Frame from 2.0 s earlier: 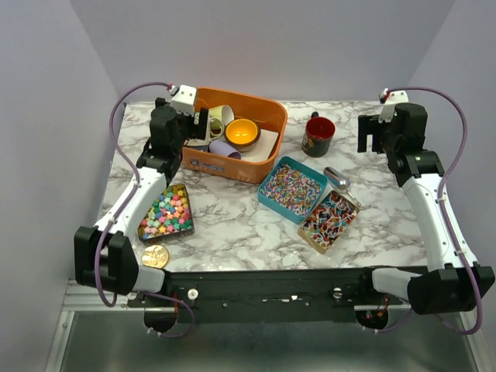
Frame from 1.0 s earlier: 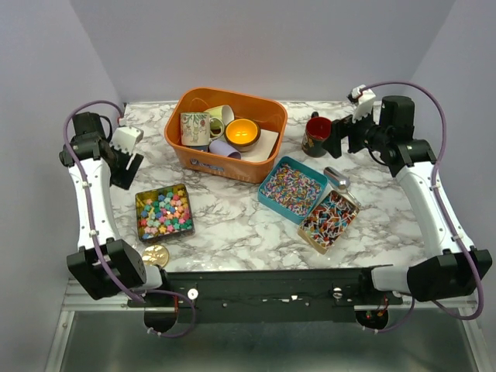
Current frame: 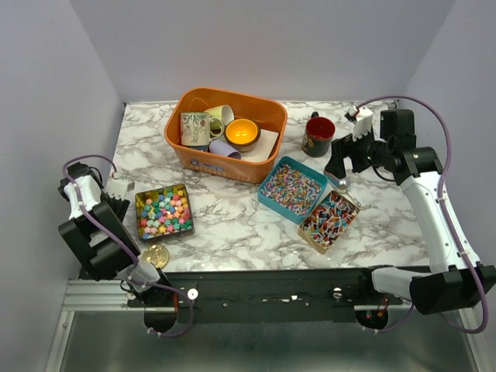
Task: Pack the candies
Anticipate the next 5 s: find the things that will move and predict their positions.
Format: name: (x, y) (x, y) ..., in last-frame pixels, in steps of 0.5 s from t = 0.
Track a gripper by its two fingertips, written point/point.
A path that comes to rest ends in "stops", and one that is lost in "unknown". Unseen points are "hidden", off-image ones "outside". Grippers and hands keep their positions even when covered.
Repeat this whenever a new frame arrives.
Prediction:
metal scoop: (340, 183) (340, 183) (340, 183) (340, 183) (340, 183) (340, 183) (340, 183) (340, 183) (341, 182) (346, 160) (302, 165)
clear glass jar: hidden (129, 226) (144, 205) (225, 230) (249, 240) stops
robot's left gripper: (109, 231)/(119, 234) (117, 231)/(117, 231) (140, 185)/(140, 185) (222, 220)/(222, 220) (245, 228)/(245, 228) (246, 214)/(252, 226) (229, 177)/(238, 192) (228, 165)/(237, 178) (229, 161)/(239, 174) (244, 155)/(250, 173) (255, 141)/(258, 155)
robot's right gripper: (326, 168)/(348, 155) (326, 172)/(347, 160) (326, 176)/(347, 165) (339, 177)/(365, 168) (350, 179)/(379, 170) (349, 184)/(375, 174) (349, 187)/(362, 178) (347, 194)/(353, 187) (351, 193)/(351, 193) (364, 170)/(364, 170) (311, 176)/(311, 176)

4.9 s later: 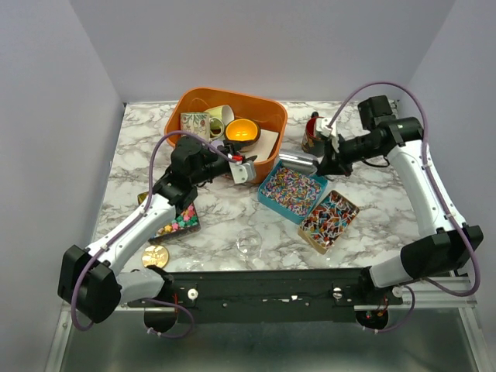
metal scoop: (304, 163) (295, 173) (289, 176) (288, 178) (282, 173) (278, 152) (279, 150) (276, 149) stops
robot's left gripper: (253, 141)/(257, 156) (262, 152)/(262, 164) (274, 164)/(273, 172) (275, 167)/(275, 168) (271, 163)/(271, 165) (257, 145)/(258, 146) (267, 152)/(267, 153) (261, 149)/(262, 149) stops
robot's right gripper: (317, 171)/(317, 171) (308, 181)/(308, 181) (302, 184)/(302, 184) (300, 186)/(300, 186) (304, 192)/(303, 179) (316, 186)/(322, 163) (304, 153)/(312, 132) (298, 161)/(302, 140) (296, 161)/(298, 145) (293, 156)/(295, 145) (290, 154)/(291, 146)

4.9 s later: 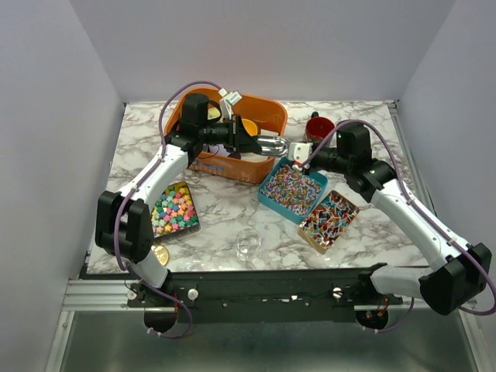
metal scoop: (274, 146) (274, 145) (275, 142) (285, 143) (297, 166) (320, 181) (343, 170) (358, 164) (369, 162) (371, 160) (373, 159)
teal tin of striped candies: (292, 189) (292, 189) (292, 189) (292, 189) (292, 189) (292, 189) (292, 189) (292, 189) (295, 189) (308, 186) (318, 184)
gold tin of lollipops: (329, 222) (329, 222) (329, 222) (329, 222) (329, 222) (329, 222) (329, 222) (329, 222) (328, 222) (323, 225) (316, 225)
robot's left gripper: (261, 148)/(262, 148) (261, 147)/(262, 147) (259, 145)/(261, 145) (224, 137)/(232, 141) (201, 177)/(206, 191) (240, 192)/(242, 205) (273, 195)/(277, 205) (308, 199)/(313, 208) (316, 202)/(321, 210) (318, 209)/(318, 209) (314, 208)/(314, 208)
robot's right gripper: (290, 155)/(291, 146) (288, 150)/(289, 144) (289, 146)/(289, 144) (307, 144)/(308, 142) (313, 178)/(313, 176) (347, 189)/(348, 187) (361, 178)/(362, 177) (383, 168)/(385, 167) (384, 176)/(386, 175) (386, 175)/(387, 174) (389, 173)/(391, 172)

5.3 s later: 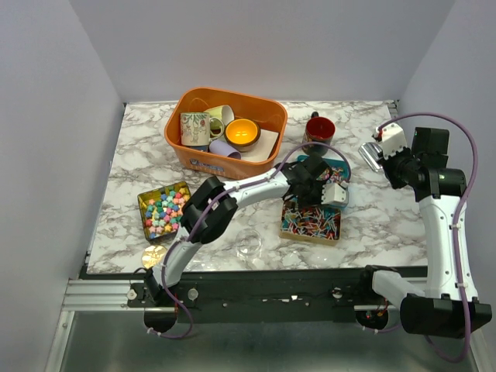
metal scoop: (373, 159) (361, 172) (327, 201) (331, 210) (333, 213) hidden (329, 227) (325, 226) (323, 219) (321, 221) (314, 222)
robot's left gripper: (313, 206)/(313, 206) (303, 185)/(304, 202) (265, 210)/(266, 212) (273, 210)/(273, 210) (276, 218)/(276, 218) (279, 223)/(279, 223) (280, 226)/(280, 226) (281, 227)/(281, 227) (283, 222)/(283, 222) (285, 219)/(285, 219) (278, 216)/(278, 216)
robot's right gripper: (388, 174)/(390, 173) (380, 184)/(381, 182) (349, 195)/(349, 193) (363, 202)/(363, 200) (354, 201)/(353, 199) (341, 211)/(340, 209) (345, 225)/(345, 224) (339, 225)/(339, 223) (330, 223)/(330, 221) (325, 229)/(325, 227) (319, 230)/(319, 229)

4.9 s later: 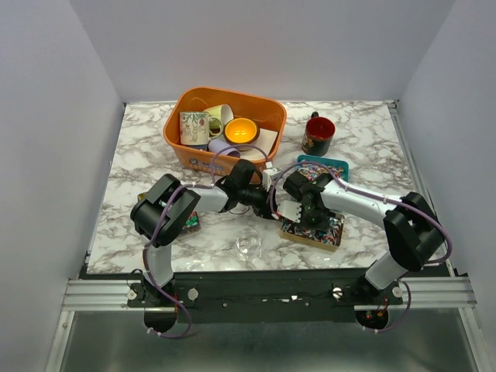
metal scoop: (316, 222) (305, 220) (303, 219) (301, 218) (303, 218) (297, 220) (284, 223) (272, 228) (260, 234) (254, 234) (253, 237)
gold tin of lollipops: (313, 228) (301, 221) stops
robot's left gripper: (282, 217)/(282, 217) (264, 213)/(264, 213) (263, 210)/(264, 210) (257, 206)/(260, 210) (245, 192)/(249, 198) (232, 180)/(238, 185) (205, 183)/(212, 186) (194, 181)/(201, 183) (189, 178)/(198, 181) stops
robot's right gripper: (322, 231)/(322, 230) (310, 223)/(310, 222) (309, 223)/(310, 221) (311, 223)/(311, 221) (317, 225)/(317, 223) (313, 214)/(313, 212) (302, 207)/(302, 205) (297, 216)/(296, 214) (290, 218)/(289, 217) (287, 214)/(286, 213) (287, 213)/(287, 211)

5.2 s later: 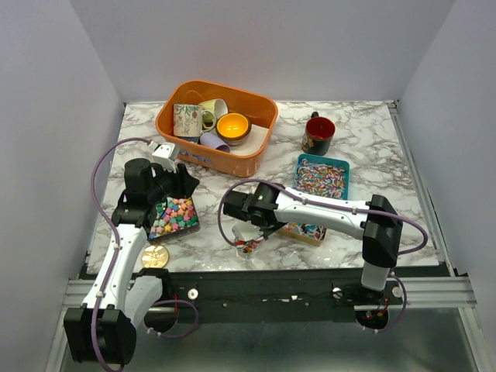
metal scoop: (253, 238) (264, 218) (256, 193) (250, 185) (255, 182) (260, 181) (260, 180) (285, 177) (319, 171) (326, 170) (322, 174)
robot's left gripper: (188, 177)/(198, 180) (199, 178)/(210, 181) (229, 173)/(235, 178) (238, 174)/(243, 176) (248, 178)/(248, 178) (248, 178)/(248, 178) (249, 177)/(249, 177) (248, 168)/(251, 171) (249, 169)/(254, 174) (248, 177)/(253, 182) (247, 178)/(253, 183)
robot's right gripper: (287, 212)/(286, 211) (294, 202)/(294, 200) (283, 189)/(283, 188) (276, 182)/(276, 181) (287, 186)/(288, 177) (285, 187)/(286, 174) (280, 182)/(280, 178) (293, 177)/(293, 176) (346, 169)/(346, 168) (360, 160)/(360, 158) (348, 170)/(348, 169)

